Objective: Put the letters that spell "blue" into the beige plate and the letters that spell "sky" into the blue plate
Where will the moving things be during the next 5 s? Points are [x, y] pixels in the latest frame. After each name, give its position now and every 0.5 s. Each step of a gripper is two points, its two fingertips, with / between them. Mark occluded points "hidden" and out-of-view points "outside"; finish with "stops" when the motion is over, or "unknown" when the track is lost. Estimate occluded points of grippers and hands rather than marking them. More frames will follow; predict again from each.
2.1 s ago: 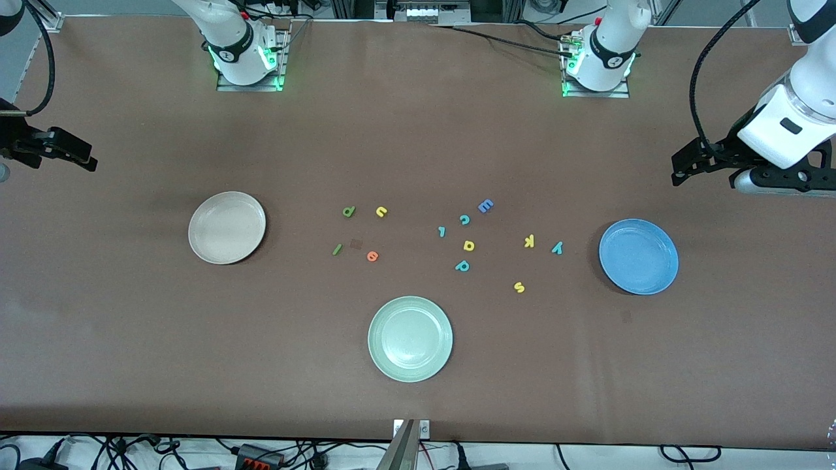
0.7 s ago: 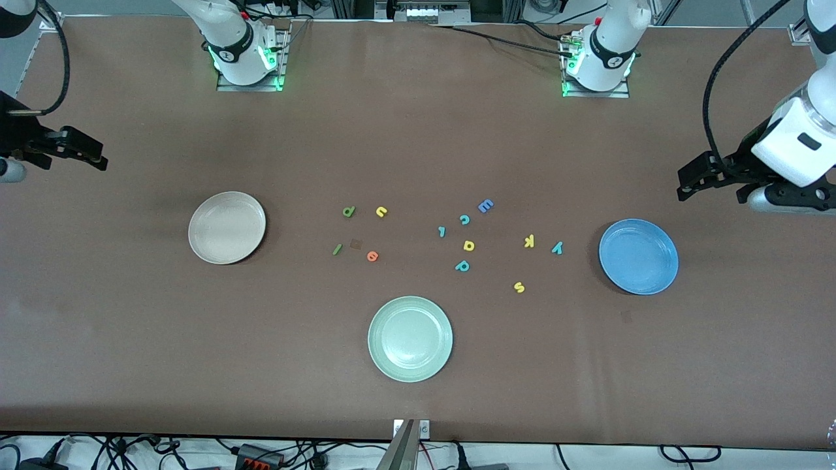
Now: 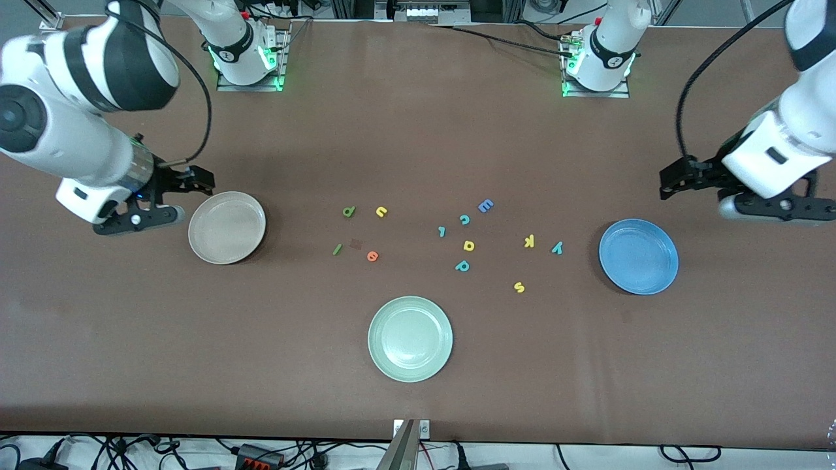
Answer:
robot's left gripper: [665, 195]/[719, 199] [606, 225]/[652, 231] [554, 269]/[593, 268] [515, 278]/[549, 267] [507, 277]/[537, 263] [503, 273]/[533, 259] [498, 276]/[527, 263] [503, 280]/[525, 271] [508, 288]/[529, 279] [512, 292]/[521, 288] [522, 288]/[529, 286]
robot's right gripper: [161, 199]/[206, 190] [213, 222]/[252, 213] [263, 221]/[301, 217] [304, 205]/[338, 212] [323, 203]/[353, 215] [334, 206]/[354, 216] [341, 210]/[349, 214] [340, 216]/[349, 220] [259, 227]/[268, 230] [209, 222]/[218, 224] [206, 226]/[225, 229]

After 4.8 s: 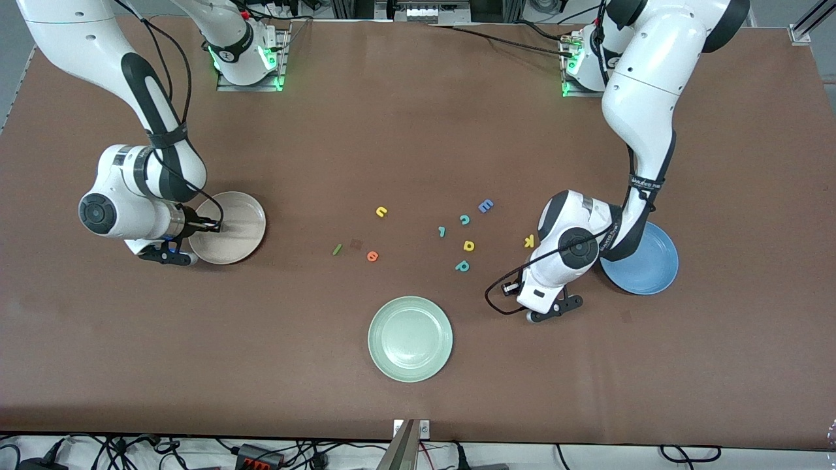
teal letter y: hidden [558, 248] [558, 248] [558, 248] hidden hidden hidden hidden hidden hidden [617, 266]
robot's left gripper: [513, 291]/[521, 288] [573, 278]/[581, 278] [625, 261]/[635, 262] [589, 253]/[621, 259] [538, 242]/[569, 255] [557, 245]/[581, 258] [558, 248]/[569, 254] [563, 251]/[571, 256] [599, 248]/[608, 252] [597, 246]/[623, 256] [540, 240]/[575, 250]
robot's right gripper: [208, 225]/[220, 226] [208, 230]/[243, 233] [296, 219]/[331, 222] [343, 210]/[369, 227] [369, 210]/[386, 222] [372, 211]/[388, 223] [374, 209]/[389, 221] [381, 211]/[388, 216] [363, 213]/[371, 218] [265, 222]/[274, 226] [237, 222]/[246, 225]

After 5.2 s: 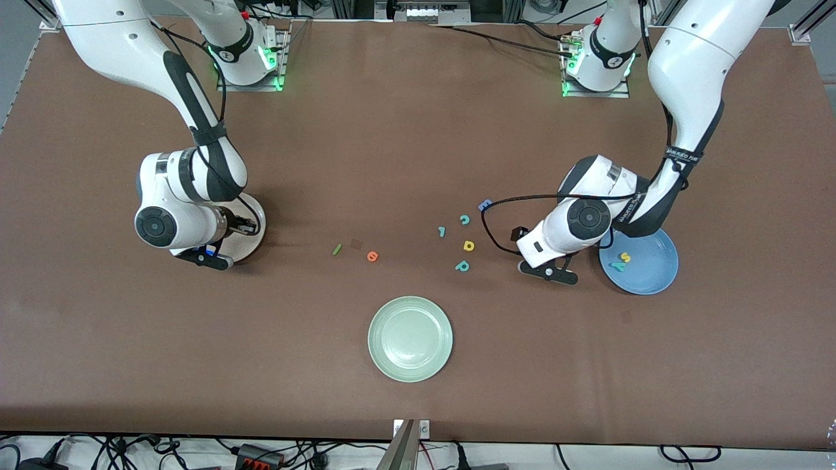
robot's left gripper: [521, 241]/[555, 250] [517, 239]/[540, 244] [524, 242]/[538, 245] [541, 245]/[550, 246] [623, 253]/[633, 256] [610, 250]/[643, 260] [608, 257]/[649, 270] [639, 264]/[687, 274] [670, 239]/[722, 245] [694, 214]/[745, 214] [688, 195]/[740, 196]
robot's right gripper: [238, 220]/[247, 223] [217, 223]/[243, 230] [245, 238]/[279, 246] [301, 234]/[327, 246] [316, 247]/[332, 256] [327, 247]/[343, 256] [332, 249]/[340, 253] [337, 250]/[340, 252] [298, 250]/[302, 252] [250, 225]/[253, 227] [228, 222]/[231, 224]

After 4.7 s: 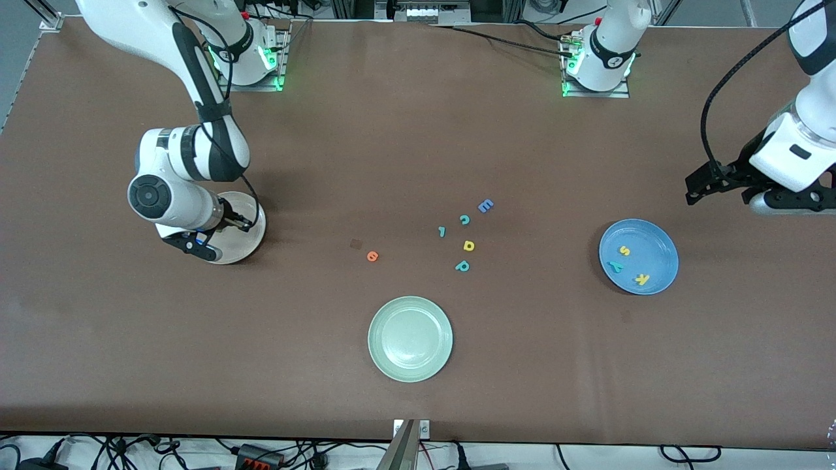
robot's left gripper: [690, 202]/[741, 201] [680, 194]/[732, 196] [682, 191]/[734, 193] [682, 191]/[734, 193] [681, 191]/[733, 193] stops
robot's right gripper: [238, 220]/[241, 221] [228, 226]/[232, 227] [222, 230]/[245, 238] [275, 248]/[310, 254] [326, 251]/[360, 258] [343, 252]/[376, 259] [353, 248]/[382, 255] [356, 251]/[381, 257] [361, 253]/[380, 258] [368, 254]/[377, 257] [360, 246]/[370, 248]

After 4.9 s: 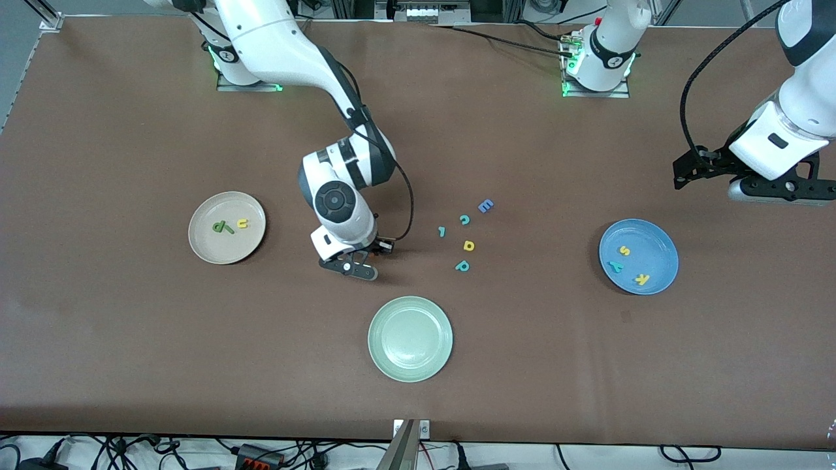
robot's right gripper: [366, 249]/[376, 252] [290, 231]/[300, 233] [231, 215]/[242, 216] [226, 213]/[243, 215] [213, 216]/[247, 220] [192, 233]/[229, 237] [180, 252]/[221, 253] [88, 239]/[135, 240] [9, 189]/[60, 196] [18, 187]/[70, 193] [39, 172]/[89, 176]

